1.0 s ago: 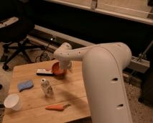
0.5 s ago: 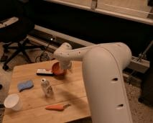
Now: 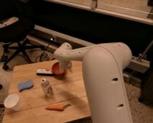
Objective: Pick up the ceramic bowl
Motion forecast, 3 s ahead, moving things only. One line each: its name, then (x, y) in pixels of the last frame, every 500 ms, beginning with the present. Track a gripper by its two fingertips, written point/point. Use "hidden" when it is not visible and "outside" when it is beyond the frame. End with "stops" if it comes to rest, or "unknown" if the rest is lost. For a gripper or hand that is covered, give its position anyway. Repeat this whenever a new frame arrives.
robot's right gripper: (60, 71)/(72, 71) (60, 71)/(72, 71) (60, 71)/(72, 71) (59, 68)/(71, 69) (60, 67)/(71, 67) (63, 71)/(67, 71) (64, 68)/(65, 68)

